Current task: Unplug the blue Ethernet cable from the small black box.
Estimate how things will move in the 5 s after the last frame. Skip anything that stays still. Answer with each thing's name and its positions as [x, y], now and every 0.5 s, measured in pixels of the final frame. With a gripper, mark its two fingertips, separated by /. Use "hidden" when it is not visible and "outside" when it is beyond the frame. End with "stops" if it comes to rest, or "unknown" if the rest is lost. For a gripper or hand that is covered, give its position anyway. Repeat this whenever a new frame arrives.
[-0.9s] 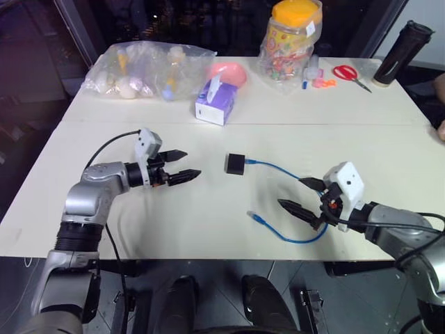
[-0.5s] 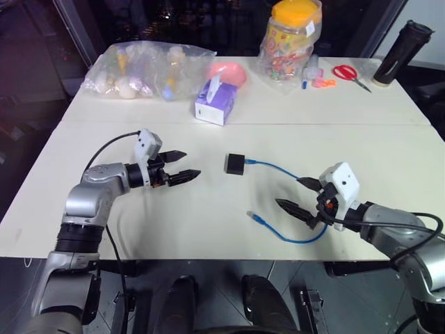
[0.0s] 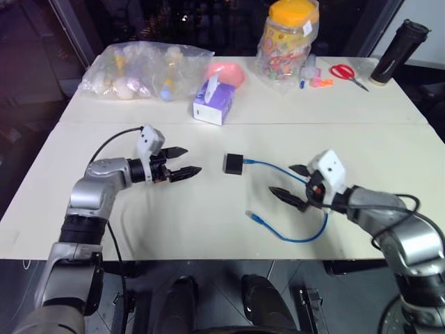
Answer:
small black box: [234, 164] [229, 164] [229, 159] [229, 146] [230, 137] [229, 130] [239, 121] [242, 120] [243, 121] [241, 123] [222, 110]
blue Ethernet cable: [290, 204] [286, 203] [286, 201] [285, 195] [284, 189] [281, 181] [291, 171] [294, 170] [296, 171] [297, 172] [312, 174]
left gripper: [202, 168]/[188, 151] [192, 182]/[182, 162] [208, 166]/[197, 152] [225, 147]/[217, 139] [233, 139]/[229, 135] [231, 131]/[229, 130] [242, 120]/[239, 123] [245, 119]/[242, 123] [246, 120]/[243, 124] [243, 123]/[241, 126] [225, 109]/[223, 113]
right gripper: [268, 188]/[288, 167] [242, 168]/[255, 149] [244, 161]/[250, 152] [246, 147]/[248, 143] [251, 142]/[256, 135] [258, 148]/[272, 133] [256, 123]/[257, 125] [256, 113]/[255, 119] [257, 110]/[256, 114] [257, 111]/[255, 114] [287, 107]/[286, 111]

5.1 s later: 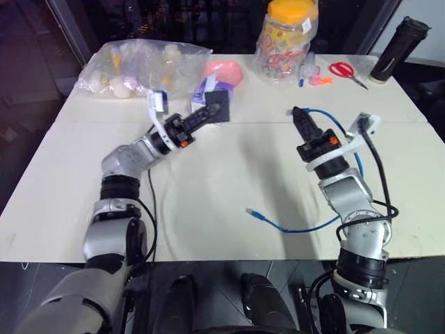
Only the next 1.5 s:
small black box: [218, 106] [255, 125] [258, 141] [247, 151]
blue Ethernet cable: [316, 174] [305, 197] [303, 198] [301, 198]
left gripper: [220, 106]/[218, 109] [259, 129]/[254, 124] [261, 144]/[254, 139] [256, 157]/[239, 142]
right gripper: [295, 106]/[293, 111] [293, 136]/[296, 136] [284, 154]/[286, 159] [291, 152]/[292, 159]

